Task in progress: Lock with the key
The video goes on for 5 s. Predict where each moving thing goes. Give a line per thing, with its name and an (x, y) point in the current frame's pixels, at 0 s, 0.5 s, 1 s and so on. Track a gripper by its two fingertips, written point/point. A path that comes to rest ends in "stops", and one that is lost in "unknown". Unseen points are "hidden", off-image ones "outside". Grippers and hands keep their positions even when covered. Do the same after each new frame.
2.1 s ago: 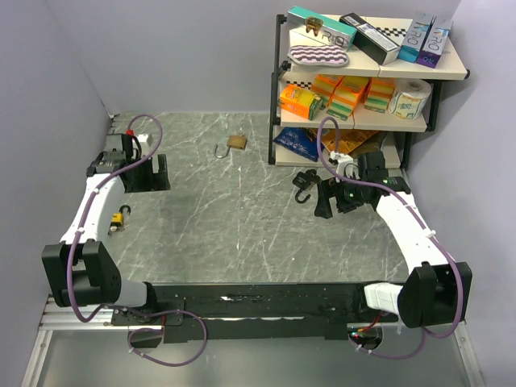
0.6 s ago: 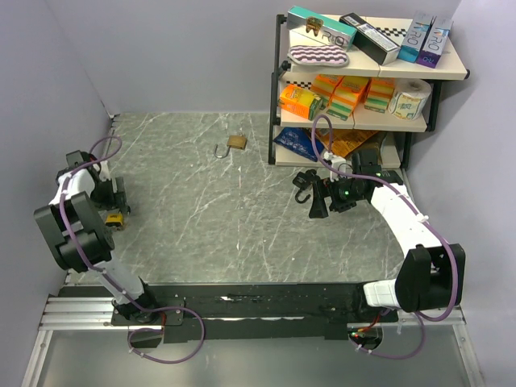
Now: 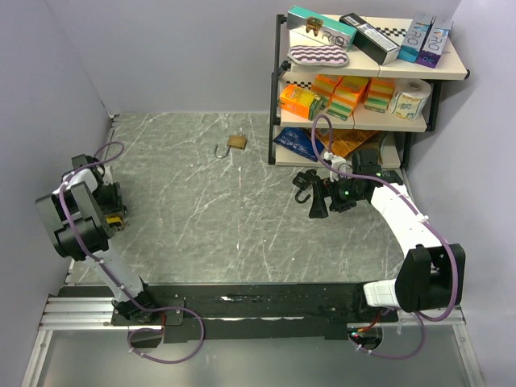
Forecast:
yellow padlock: (116, 219) (116, 219) (120, 199) (142, 162) (178, 133) (212, 140) (214, 140) (214, 139) (234, 149) (254, 173) (262, 208)
small silver keys: (115, 230) (115, 230) (119, 212) (146, 178) (179, 149) hidden hidden hidden hidden hidden hidden
robot's left gripper: (105, 220)/(121, 217) (102, 222)/(123, 217) (111, 215)/(123, 211) (128, 160)/(138, 152) (183, 138)/(188, 127) (213, 147)/(215, 135) (216, 142)/(216, 129) (217, 143)/(217, 130) (191, 146)/(195, 122) (198, 157)/(208, 160) (239, 197)/(239, 209)
robot's right gripper: (310, 216)/(329, 209) (310, 216)/(329, 209) (310, 211)/(329, 204) (308, 174)/(328, 164) (250, 143)/(271, 129) (208, 148)/(232, 134) (206, 142)/(228, 133) (209, 140)/(218, 136) (226, 152)/(233, 148) (258, 182)/(260, 170) (262, 214)/(261, 201)

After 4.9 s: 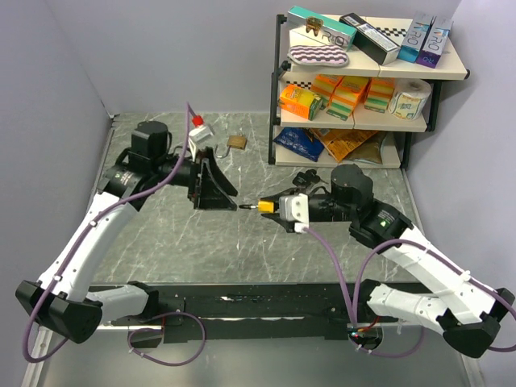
yellow padlock: (262, 207) (262, 215) (262, 216) (259, 214) (255, 219) (255, 223) (255, 224) (256, 222) (256, 222) (257, 222) (254, 218)
robot's left gripper: (237, 193)/(237, 206) (246, 213)/(245, 222) (248, 219)/(248, 224) (242, 211)/(244, 225) (227, 200)/(233, 229) (240, 219)/(240, 234) (242, 224)/(242, 229) (241, 226)/(241, 228) (243, 227)/(243, 228) (246, 227)/(246, 228) (253, 231)/(253, 232)
robot's right gripper: (261, 212)/(260, 199) (261, 221)/(259, 209) (261, 221)/(260, 209) (256, 221)/(256, 208) (253, 226)/(253, 213) (253, 231)/(252, 218) (252, 232)/(251, 219) (255, 237)/(254, 210) (257, 235)/(256, 220) (257, 233)/(256, 221) (258, 238)/(256, 227)

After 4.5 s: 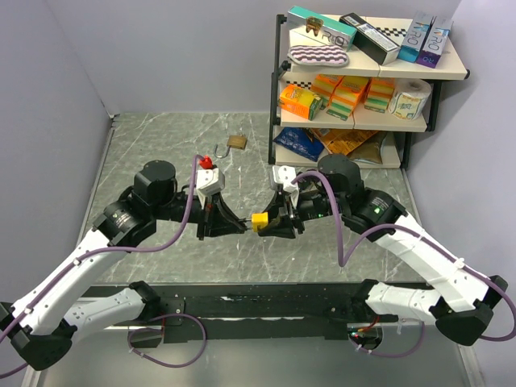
yellow padlock: (257, 222) (254, 218) (251, 215) (248, 211) (244, 221) (245, 223) (245, 223) (246, 222) (249, 220) (249, 224) (248, 228)
small silver keys: (274, 222) (271, 219) (268, 215) (265, 212) (261, 222) (261, 224) (261, 224) hidden hidden (339, 218) (337, 218)
robot's left gripper: (245, 227)/(245, 228) (252, 232)/(252, 233) (255, 233)/(255, 234) (240, 217)/(240, 219) (236, 226)/(236, 227) (237, 227)/(237, 229) (236, 228)/(236, 229) (235, 228)/(235, 229) (240, 223)/(240, 225) (240, 228)/(240, 229) (239, 232)/(240, 233)
robot's right gripper: (257, 233)/(256, 221) (258, 238)/(257, 227) (256, 240)/(254, 229) (259, 227)/(259, 202) (268, 224)/(267, 202) (260, 229)/(259, 215) (259, 221)/(259, 221) (292, 207)/(292, 207) (343, 214)/(343, 214) (339, 214)/(339, 214) (333, 214)/(340, 209)

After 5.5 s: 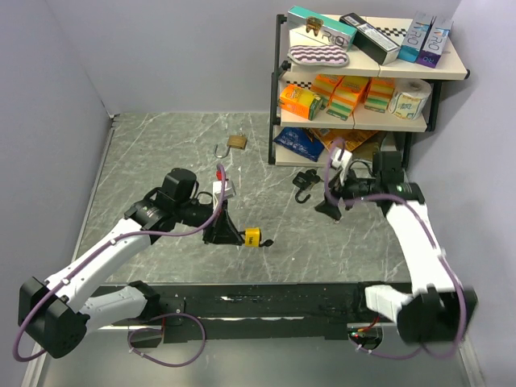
yellow padlock: (251, 237) (256, 246) (257, 250) (257, 251) (258, 252) (259, 252) (260, 256) (261, 262) (261, 267) (258, 257) (262, 241)
robot's left gripper: (242, 241)/(242, 242) (247, 248)/(247, 249) (249, 252)/(248, 253) (248, 253)/(248, 254) (249, 254)/(249, 255) (250, 254)/(250, 255) (252, 258)/(252, 259) (253, 264)/(252, 265) (253, 268)/(252, 269) (248, 260)/(248, 261) (255, 243)/(255, 243)
robot's right gripper: (315, 208)/(326, 186) (292, 253)/(287, 218) (277, 254)/(271, 225) (280, 261)/(271, 230) (278, 264)/(270, 235) (275, 262)/(268, 240) (273, 264)/(267, 246) (272, 267)/(267, 254) (271, 270)/(267, 260) (273, 260)/(268, 229) (271, 251)/(269, 220)

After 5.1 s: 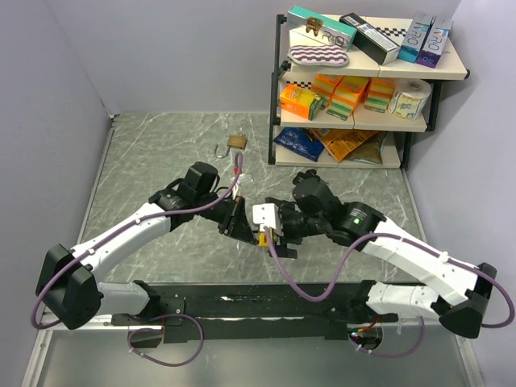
yellow padlock: (263, 238) (260, 236) hidden (308, 222) stops
robot's left gripper: (256, 242)/(257, 242) (258, 235)/(259, 235) (223, 198)/(236, 195) (208, 188)/(223, 184) (205, 190)/(220, 185) (204, 190)/(220, 185) (204, 187)/(219, 182) stops
robot's right gripper: (268, 251)/(266, 220) (263, 238)/(262, 222) (288, 216)/(298, 205) (300, 223)/(313, 221) (301, 224)/(314, 223) (295, 220)/(318, 221) (296, 197)/(320, 199) (290, 177)/(314, 183) (291, 177)/(314, 184) (293, 178)/(311, 183) (293, 185)/(308, 189)

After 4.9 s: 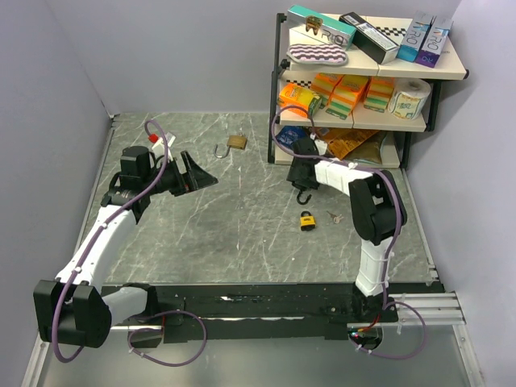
black padlock: (304, 188) (290, 196) (265, 211) (255, 217) (255, 217) (255, 217) (259, 191) (258, 177) (252, 181) stops
robot's left gripper: (201, 185)/(216, 180) (201, 185)/(216, 180) (185, 189)/(200, 180) (174, 189)/(188, 177) (174, 189)/(187, 177) (173, 189)/(187, 177) (175, 192)/(190, 181) (223, 196)/(243, 196) (241, 193)/(258, 195) (247, 196)/(256, 197) (252, 200)/(254, 200)
robot's right gripper: (294, 181)/(309, 186) (274, 194)/(289, 193) (243, 219)/(254, 208) (235, 214)/(249, 198) (237, 219)/(251, 207) (239, 216)/(251, 207) (248, 185)/(263, 182) (247, 165)/(263, 171) (244, 168)/(259, 177) (240, 171)/(255, 180) (240, 171)/(255, 180)

